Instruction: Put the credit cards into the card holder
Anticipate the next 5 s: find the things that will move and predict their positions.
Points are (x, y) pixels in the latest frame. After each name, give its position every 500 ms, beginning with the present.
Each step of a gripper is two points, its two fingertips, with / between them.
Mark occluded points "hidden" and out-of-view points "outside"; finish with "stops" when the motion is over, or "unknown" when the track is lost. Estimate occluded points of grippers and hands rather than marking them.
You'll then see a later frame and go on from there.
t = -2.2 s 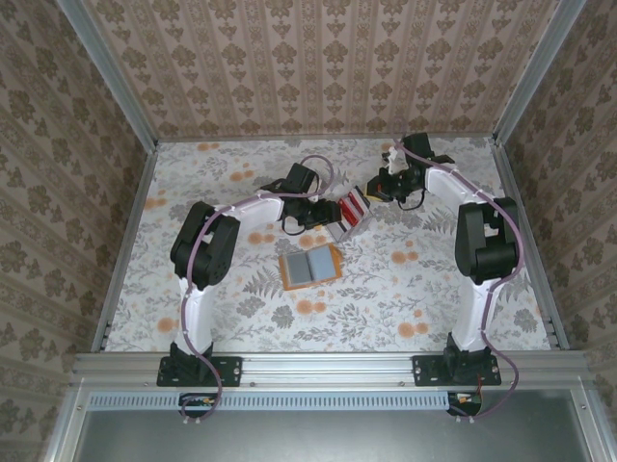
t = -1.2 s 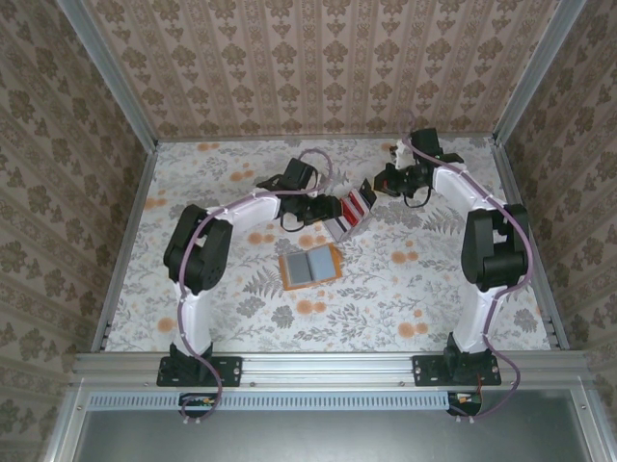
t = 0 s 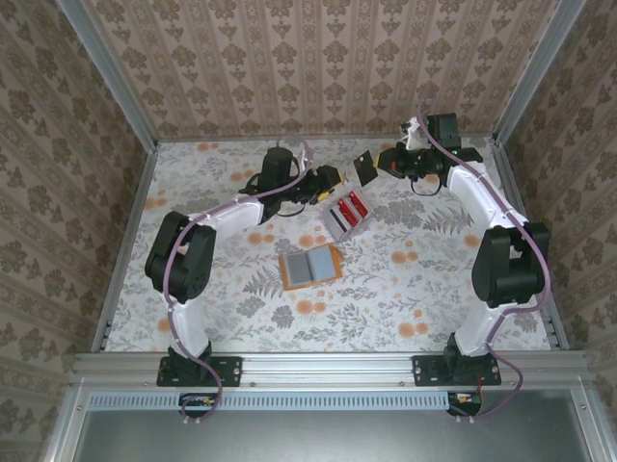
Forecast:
black credit card: (365, 167) (354, 167) (345, 171) (346, 175) (344, 188) (339, 215) (335, 242) (328, 259) (322, 266) (318, 265) (318, 263)
robot's left gripper: (332, 189)/(342, 180) (340, 177)/(346, 167) (343, 173)/(344, 170) (344, 173)/(344, 173) (345, 176)/(345, 175) (338, 187)/(343, 181) (298, 227)/(307, 220) (277, 254)/(288, 249) (267, 272)/(278, 267) (274, 271)/(282, 267) (277, 268)/(283, 265)
robot's right gripper: (375, 164)/(376, 164) (364, 163)/(364, 163) (355, 170)/(355, 170) (352, 169)/(358, 175) (349, 176)/(353, 181) (349, 184)/(349, 184) (339, 243)/(339, 243) (332, 263)/(332, 263) (326, 266)/(326, 266) (321, 263)/(321, 263) (322, 259)/(322, 259)

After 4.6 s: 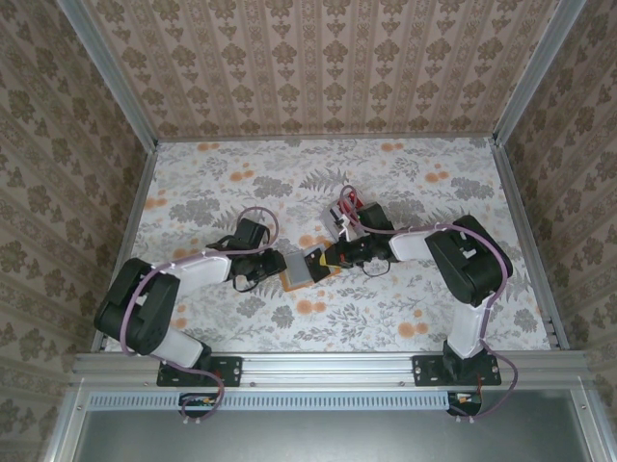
orange card holder: (309, 266) (309, 266) (310, 267) (311, 267) (311, 267) (311, 268) (311, 268) (310, 268) (308, 268) (300, 265) (292, 263)
black credit card: (317, 265) (318, 263) (318, 266) (313, 266) (308, 266) (304, 267) (302, 268) (300, 269) (297, 270) (295, 270) (292, 269)
robot's left gripper: (274, 270)/(282, 267) (277, 268)/(283, 265) (277, 268)/(283, 266) (278, 267)/(283, 265) (279, 268)/(283, 266) (280, 267)/(282, 267) (279, 268)/(281, 267) (275, 268)/(277, 267) (269, 239)/(277, 237) (278, 250)/(282, 249) (265, 276)/(268, 275)
robot's right gripper: (321, 263)/(321, 263) (322, 260)/(322, 260) (322, 264)/(322, 264) (317, 262)/(317, 262) (315, 261)/(315, 261) (307, 265)/(308, 266) (301, 267)/(306, 266) (317, 265)/(326, 263) (328, 277)/(336, 276) (326, 282)/(335, 282) (301, 246)/(309, 246)

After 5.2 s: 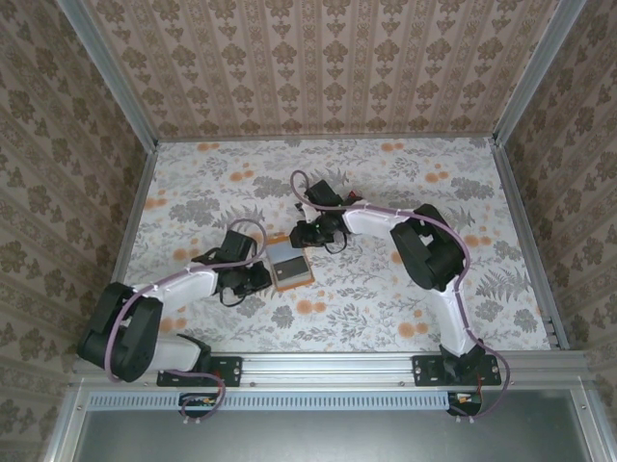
black credit card: (291, 269) (297, 264) (304, 260) stops
robot's left gripper: (265, 284)/(268, 282) (285, 278)/(288, 277) (280, 266)/(286, 264) (289, 227)/(296, 225) (312, 214)/(320, 211) (324, 219)/(332, 216) (329, 219)/(337, 217) stops
robot's right gripper: (293, 245)/(300, 245) (276, 248)/(283, 247) (297, 219)/(305, 218) (356, 190)/(367, 191) (360, 196)/(372, 197) (353, 199)/(363, 201) (350, 203)/(361, 204) (350, 204)/(361, 204) (351, 200)/(362, 200) (359, 199)/(362, 199) (365, 189)/(366, 189)

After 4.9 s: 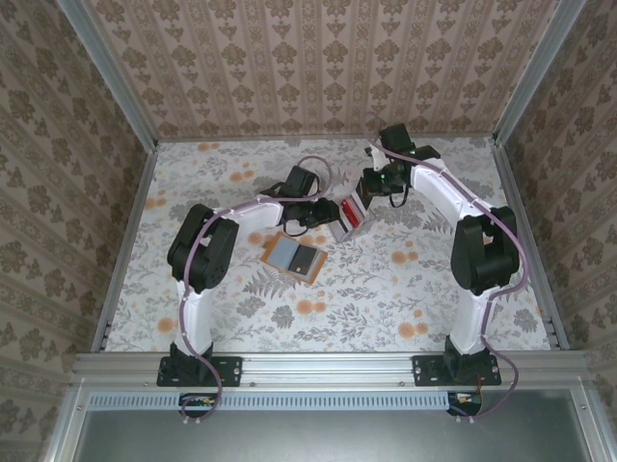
black credit card: (363, 193) (366, 191) (330, 237) (306, 259) (301, 263) (298, 265) stops
robot's left gripper: (329, 220)/(338, 217) (310, 209)/(319, 206) (288, 236)/(297, 234) (271, 255)/(280, 252) (261, 254)/(270, 252) (260, 263)/(263, 263) stops
robot's right gripper: (364, 191)/(365, 191) (368, 190)/(369, 190) (332, 233)/(333, 233) (307, 256)/(308, 256) (302, 264)/(303, 264) (300, 266)/(301, 266) (298, 263)/(298, 263) (296, 261)/(296, 261) (294, 262)/(295, 262) (294, 264)/(305, 262) (298, 266)/(309, 263)

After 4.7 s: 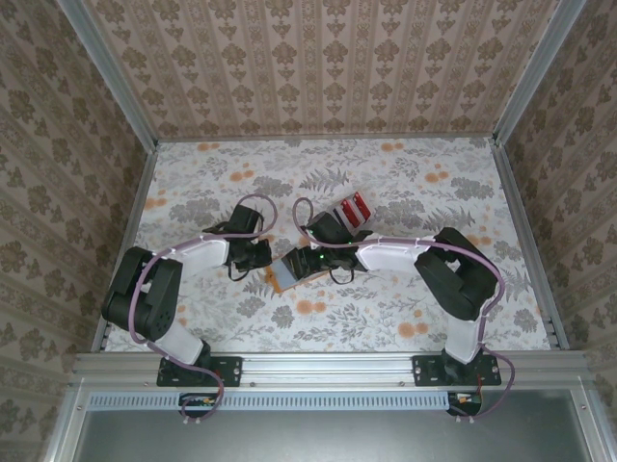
black credit card: (295, 264) (294, 266) (292, 268) (287, 271) stops
robot's left gripper: (264, 261)/(266, 261) (264, 261)/(266, 261) (265, 261)/(267, 261) (265, 261)/(267, 261) (263, 262)/(265, 261) (249, 255)/(262, 251) (258, 285)/(275, 281) (266, 276)/(266, 276) (264, 271)/(264, 271) (257, 281)/(257, 281) (257, 280)/(257, 280)
robot's right gripper: (297, 264)/(309, 261) (298, 269)/(309, 265) (293, 273)/(304, 268) (284, 278)/(296, 273) (281, 279)/(292, 275) (293, 264)/(304, 260) (296, 261)/(308, 258) (299, 265)/(310, 262) (286, 263)/(296, 259) (284, 266)/(295, 262) (280, 267)/(291, 264)

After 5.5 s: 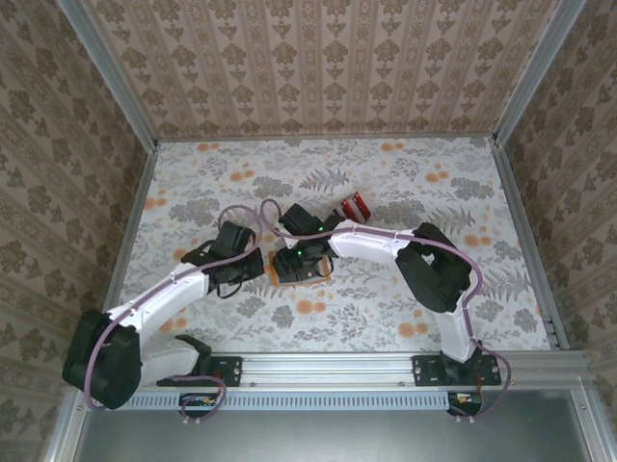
black credit card: (286, 268) (286, 267) (285, 267) (285, 266) (286, 265) (288, 263) (292, 262) (295, 261) stops
robot's left gripper: (257, 266)/(257, 266) (259, 261)/(259, 261) (259, 261)/(259, 261) (258, 262)/(258, 262) (257, 262)/(257, 262) (255, 261)/(255, 261) (255, 261)/(255, 261) (254, 261)/(254, 261) (252, 264)/(252, 264) (241, 270)/(257, 264) (234, 241)/(252, 235)
robot's right gripper: (279, 270)/(292, 264) (275, 272)/(291, 266) (271, 273)/(289, 267) (273, 273)/(286, 268) (278, 272)/(291, 268) (280, 270)/(293, 267) (280, 266)/(293, 265) (287, 262)/(300, 261) (302, 260)/(317, 259) (319, 244)/(335, 243) (356, 208)/(374, 208)

